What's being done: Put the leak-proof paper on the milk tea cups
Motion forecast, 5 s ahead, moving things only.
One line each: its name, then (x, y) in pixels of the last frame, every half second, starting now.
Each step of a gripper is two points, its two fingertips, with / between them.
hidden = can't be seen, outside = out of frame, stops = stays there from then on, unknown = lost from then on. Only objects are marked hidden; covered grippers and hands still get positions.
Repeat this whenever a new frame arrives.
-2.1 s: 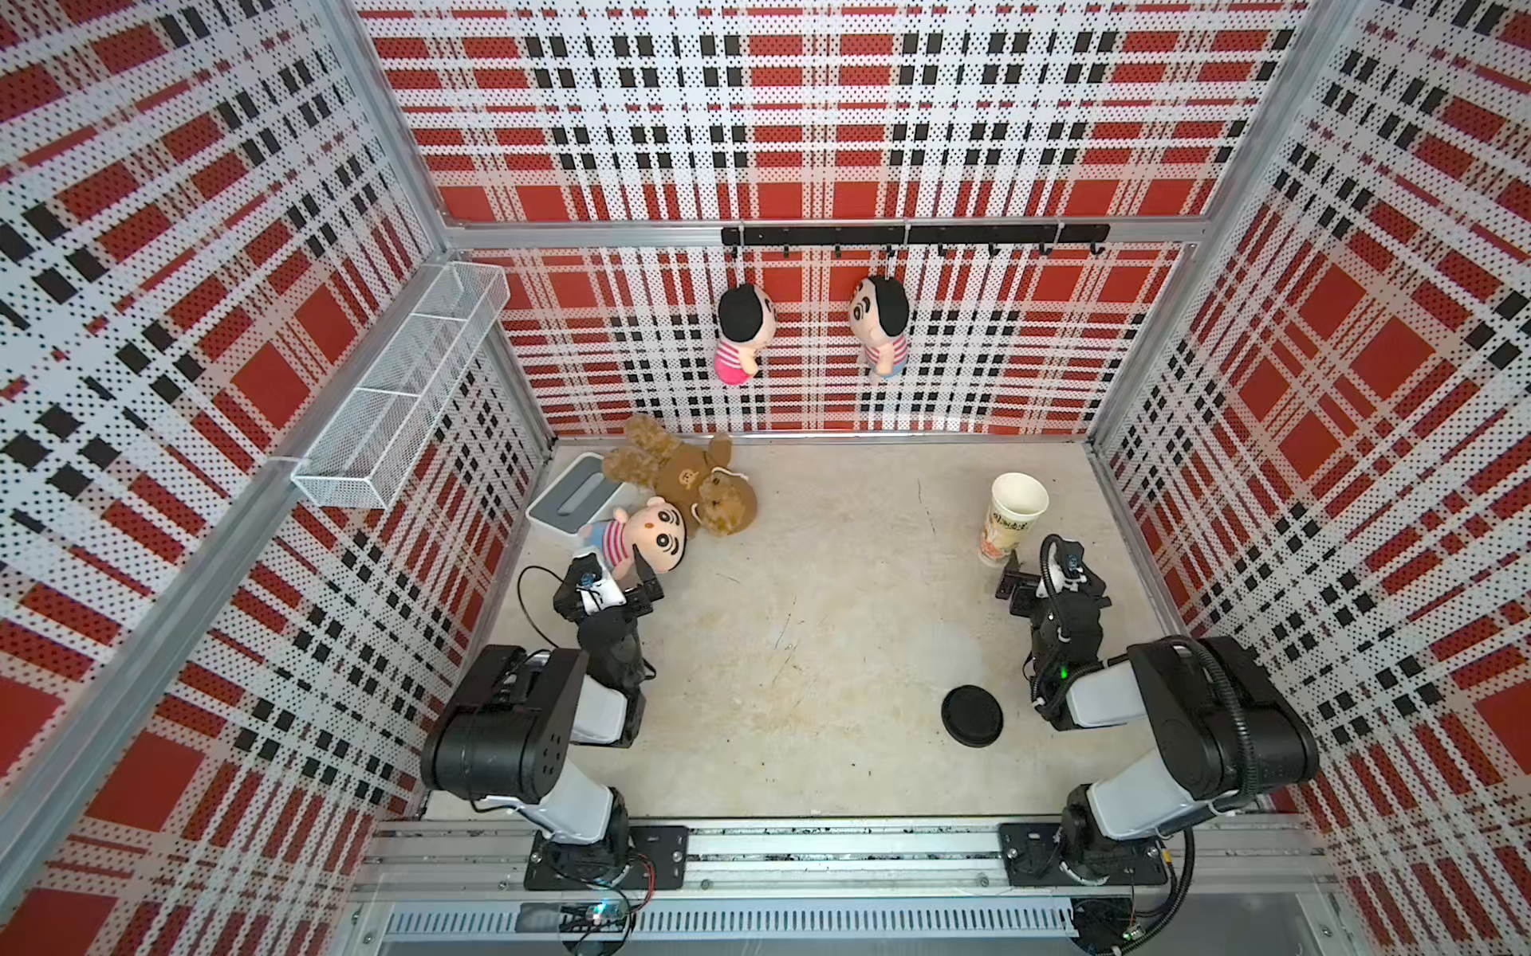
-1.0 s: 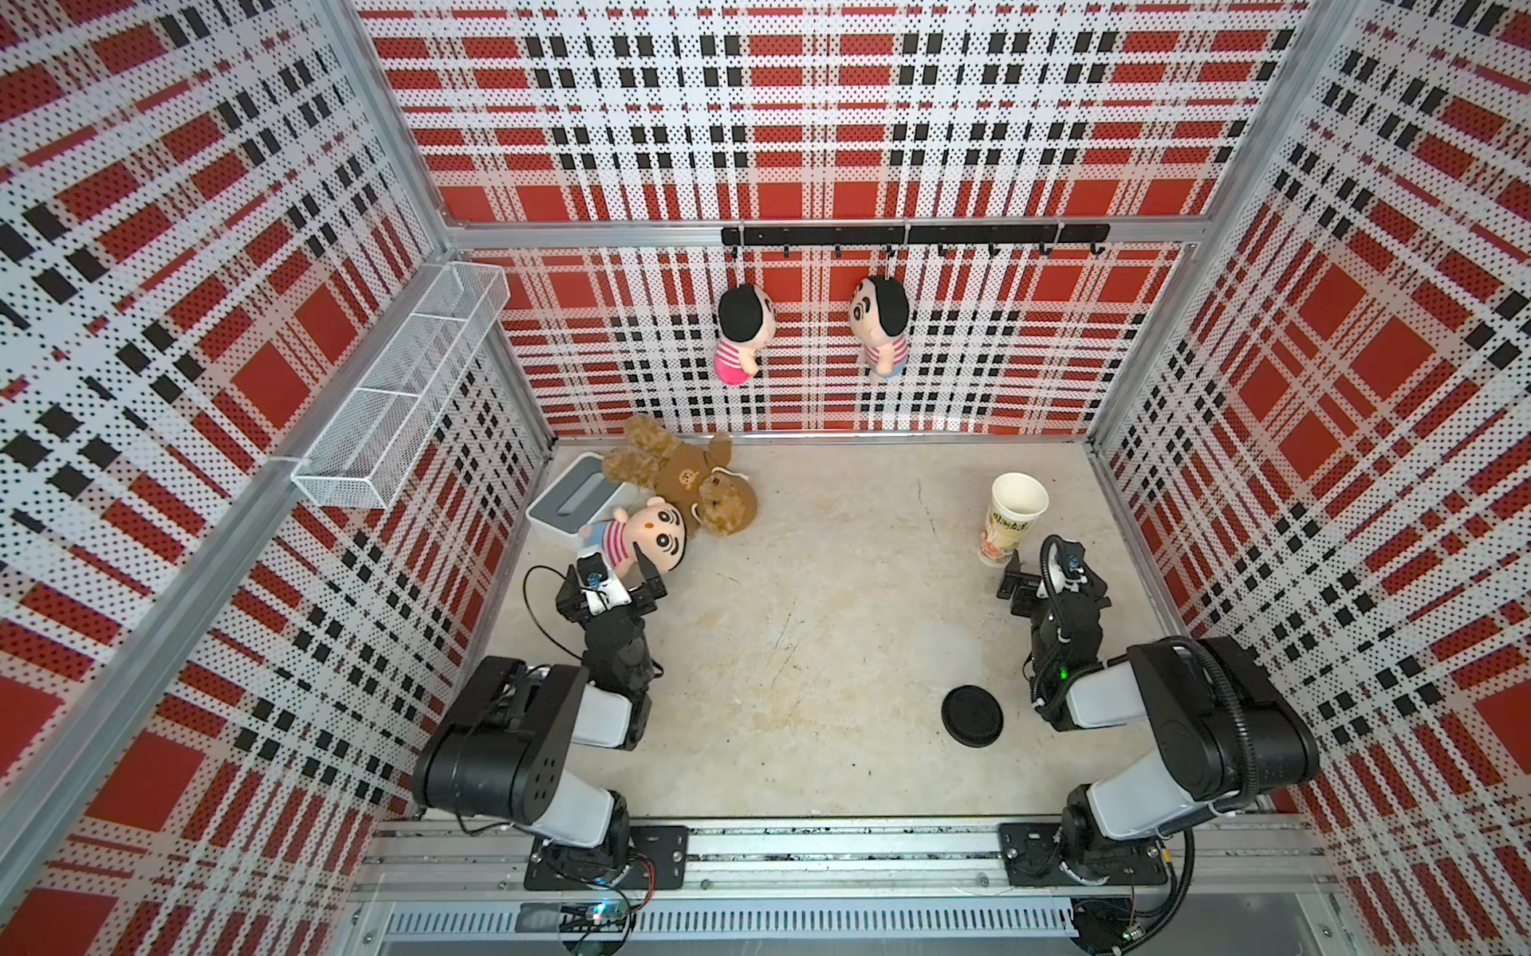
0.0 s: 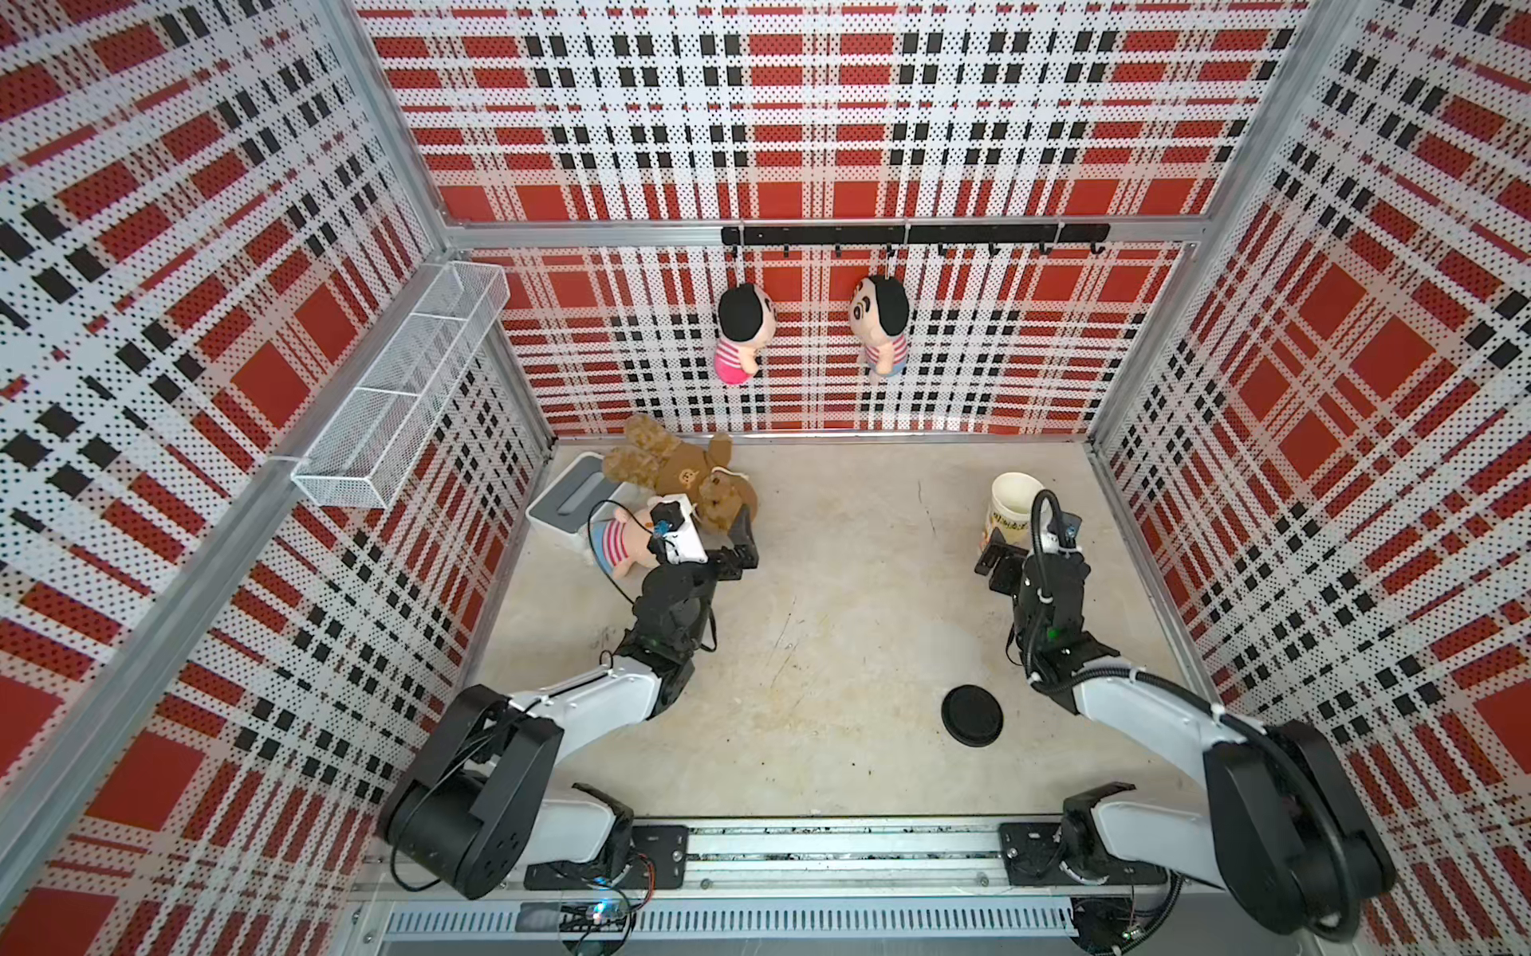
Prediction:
printed paper milk tea cup: (1012, 516) (1012, 516) (1012, 516) hidden hidden hidden (860, 549) (830, 578) (819, 590) stops
robot's right gripper: (997, 530)/(1059, 549) (999, 503)/(1058, 524) (994, 496)/(1053, 514) (986, 481)/(1043, 499) (989, 475)/(1039, 491) (956, 485)/(994, 488) (839, 546)/(869, 530) (798, 589)/(829, 555) (789, 602)/(824, 557) (832, 551)/(883, 513) (917, 613)/(967, 611)

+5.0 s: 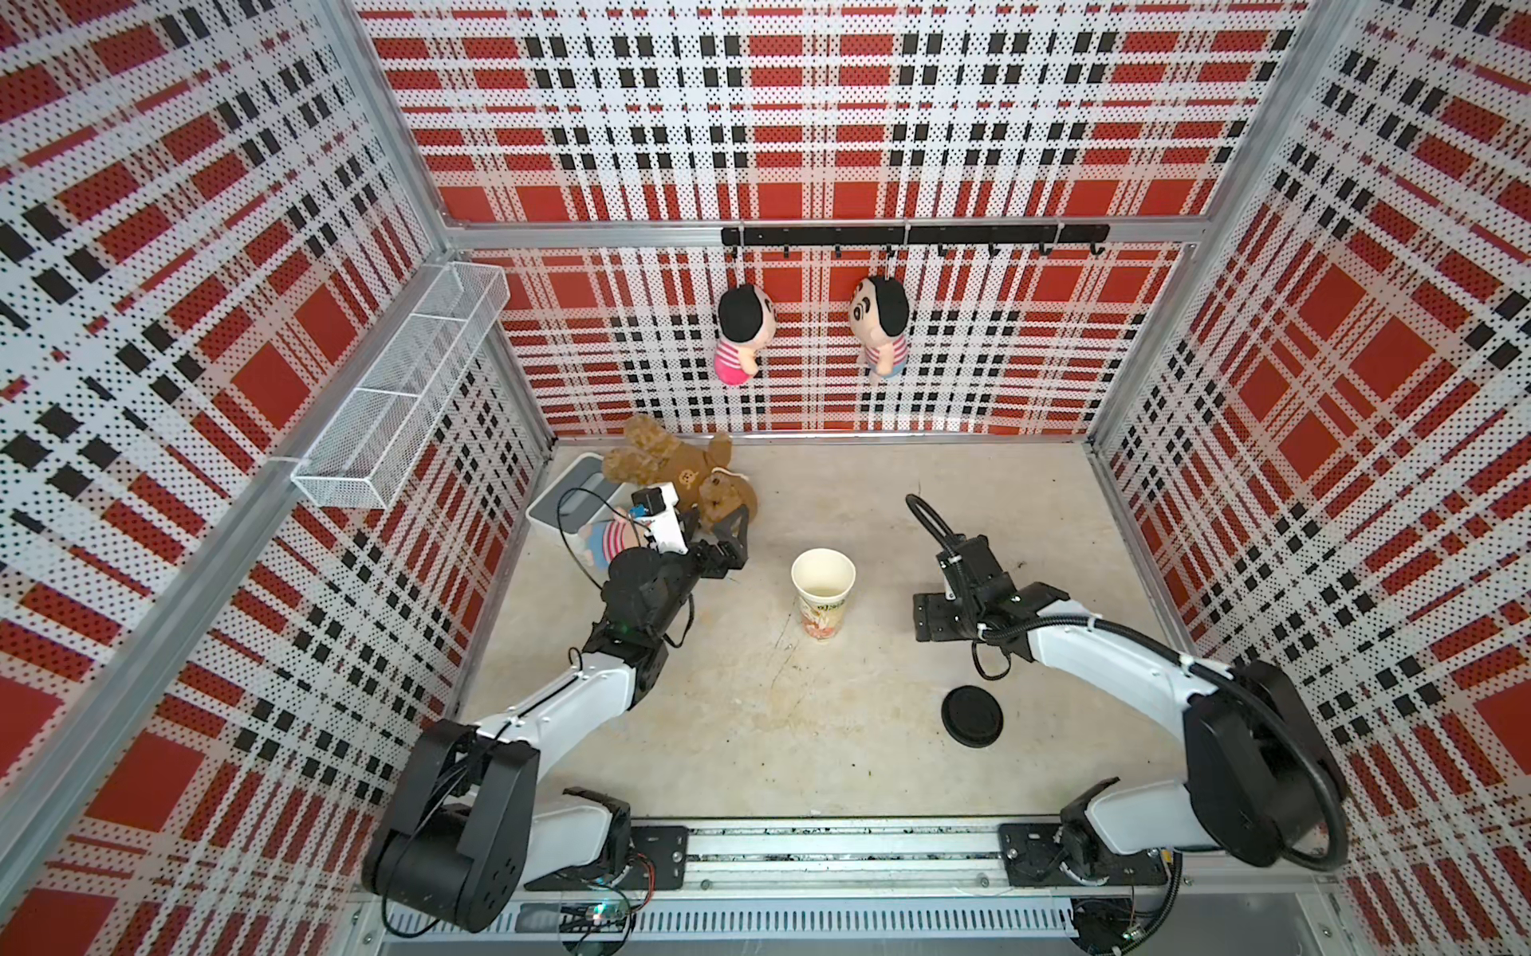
round translucent leak-proof paper: (935, 638) (935, 638) (935, 638) (934, 619) (912, 564) (879, 508) (852, 513) (842, 514) (828, 526) (845, 543) (823, 559)
robot's left gripper: (696, 509)/(744, 508) (692, 507)/(741, 506) (693, 504)/(742, 506) (708, 506)/(753, 513) (771, 492)/(806, 512) (811, 492)/(845, 510) (817, 507)/(833, 513) (818, 505)/(819, 506) (821, 524)/(822, 524) (815, 540)/(816, 540) (799, 550)/(800, 550)
robot's right gripper: (917, 613)/(967, 611) (938, 645)/(982, 648) (954, 640)/(969, 642) (955, 623)/(958, 624) (943, 544)/(945, 545) (896, 504)/(899, 504) (872, 512)/(874, 511) (860, 511)/(873, 508) (878, 522)/(914, 512) (869, 532)/(925, 519) (846, 533)/(899, 521)

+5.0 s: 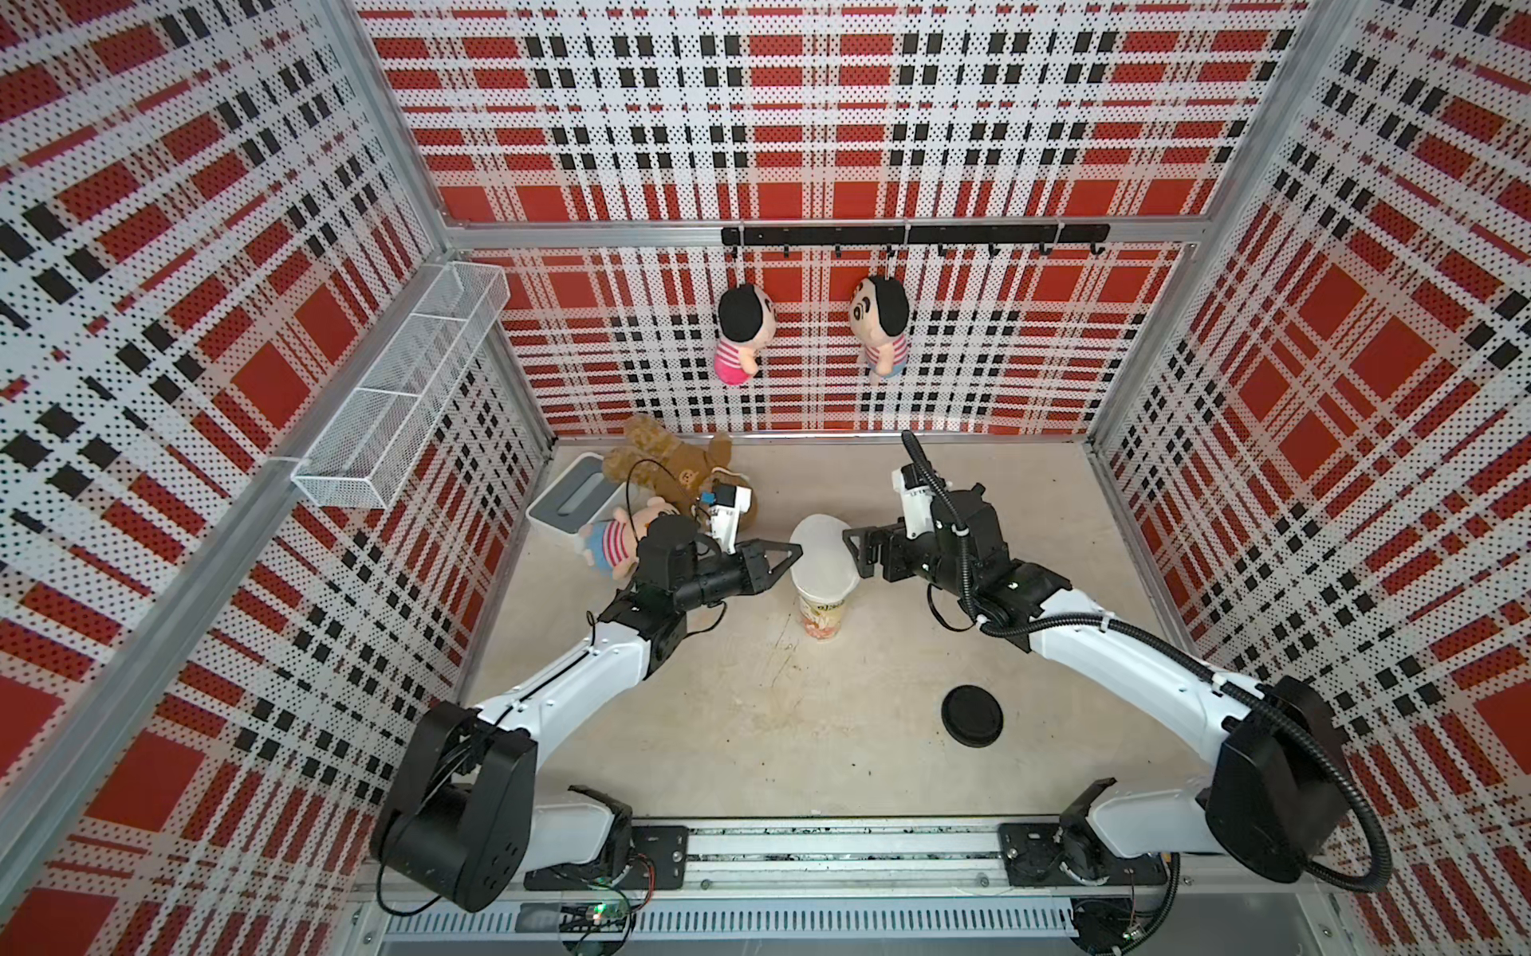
robot's left gripper: (799, 550)/(800, 550) (792, 563)/(793, 563) (785, 568)/(792, 566) (785, 569)/(791, 567) (785, 570)/(792, 568) (786, 569)/(795, 566) (769, 560)/(790, 554) (707, 536)/(749, 522) (669, 536)/(710, 520) stops
robot's right gripper: (846, 533)/(899, 521) (842, 537)/(894, 526) (841, 538)/(893, 527) (841, 537)/(893, 527) (841, 537)/(893, 526) (842, 536)/(895, 525) (874, 539)/(932, 532) (935, 670)/(997, 677) (944, 691)/(995, 700) (945, 709)/(996, 715) (940, 715)/(991, 717)

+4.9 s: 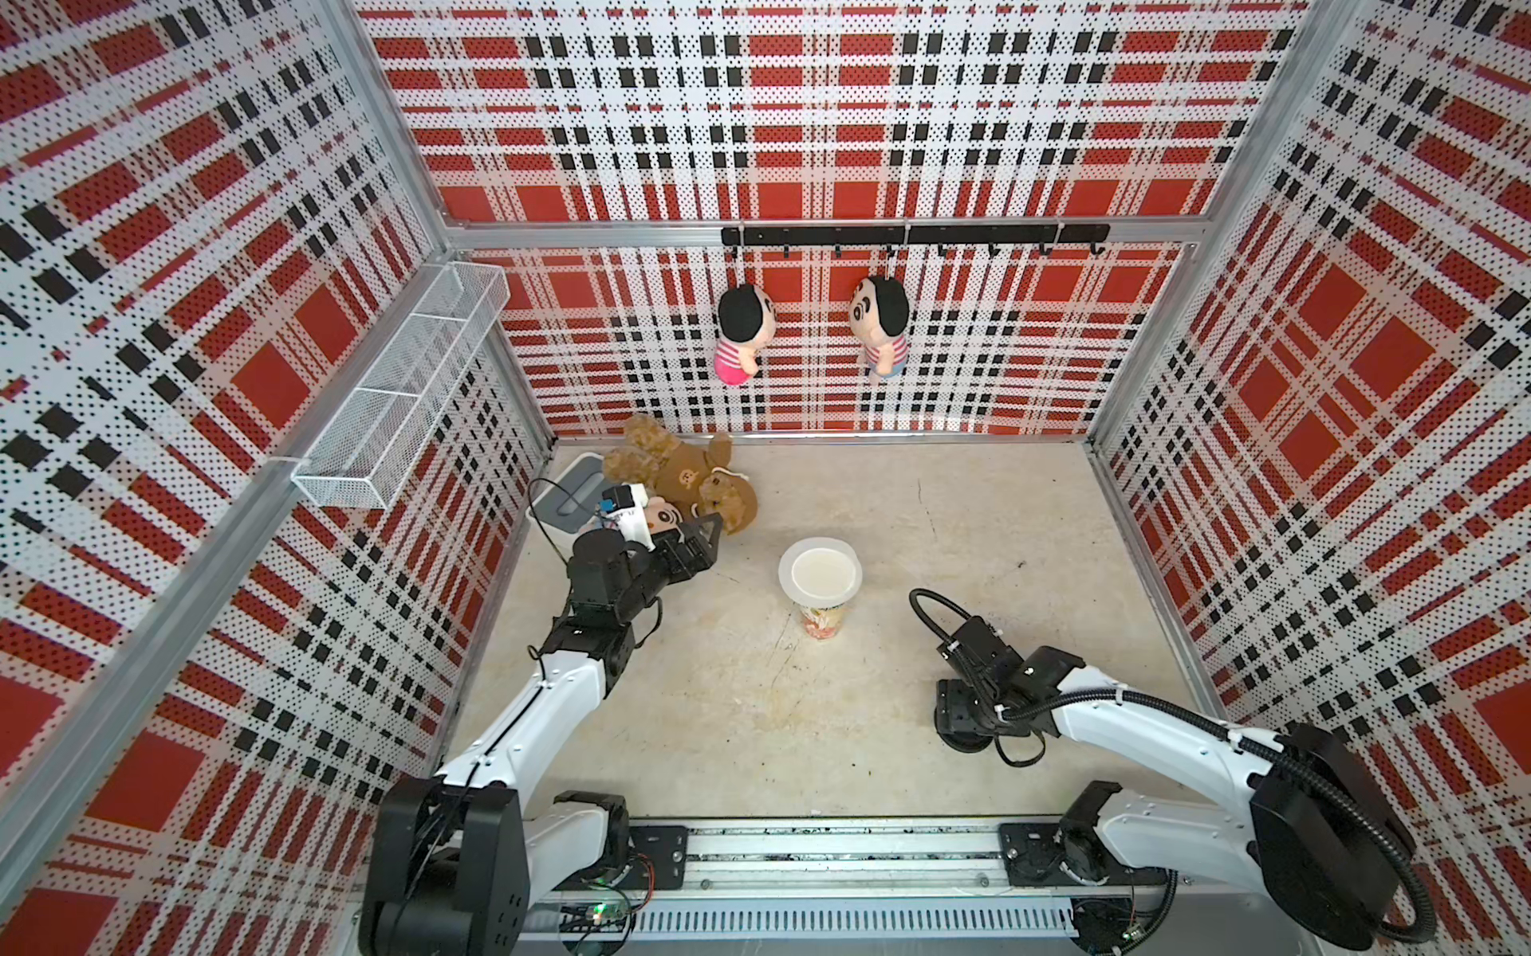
black round cup lid: (964, 722) (964, 717) (904, 552) (830, 540) (828, 554) (825, 562) (820, 566) (818, 557) (827, 553) stops
robot's left gripper: (679, 531)/(720, 518) (679, 532)/(721, 519) (695, 531)/(736, 522) (697, 532)/(738, 525) (698, 534)/(740, 527) (701, 537)/(742, 531) (703, 536)/(745, 530) (710, 536)/(750, 532) (761, 558)/(780, 558) (769, 563)/(777, 562) (771, 567)/(779, 565)
robot's right gripper: (941, 712)/(991, 715) (939, 708)/(988, 708) (882, 549)/(931, 541) (812, 540)/(856, 524) (807, 557)/(850, 539) (804, 564)/(846, 545) (799, 569)/(841, 549) (797, 559)/(839, 538) (806, 554)/(850, 532) stops

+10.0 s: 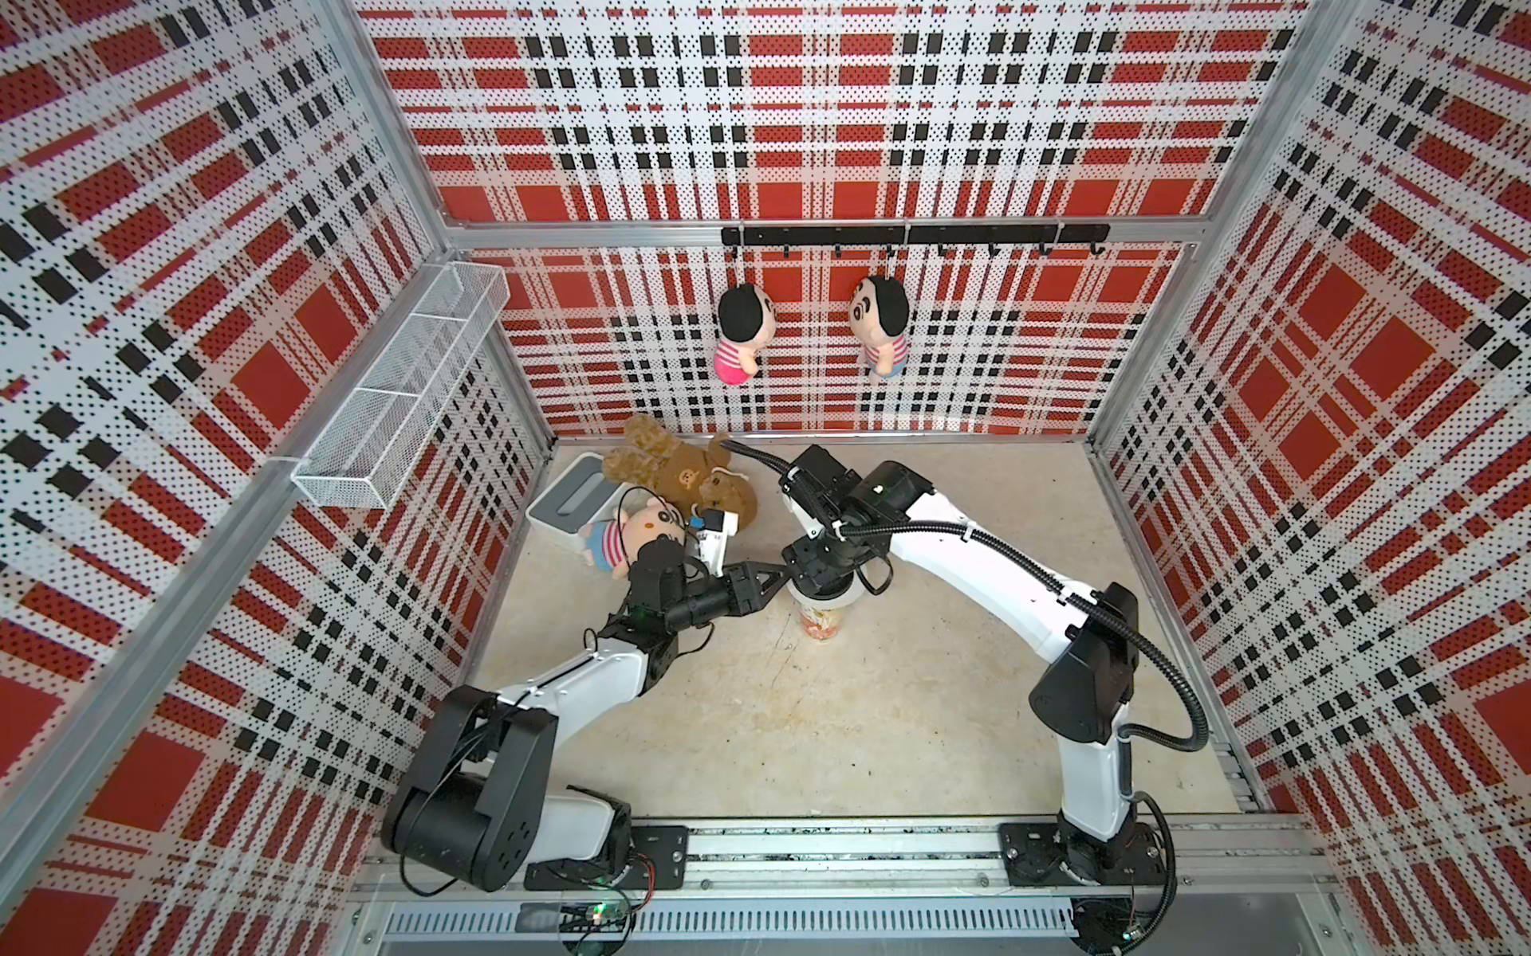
robot's left gripper: (779, 573)/(792, 572) (779, 572)/(792, 571) (784, 556)/(803, 555) (788, 554)/(809, 555) stops
robot's right gripper: (797, 577)/(841, 552) (798, 576)/(842, 551) (800, 576)/(844, 552) (800, 577)/(845, 550) (803, 575)/(851, 546) (811, 551)/(858, 528) (842, 555)/(876, 546) (847, 558)/(871, 553) (847, 560)/(867, 558) stops

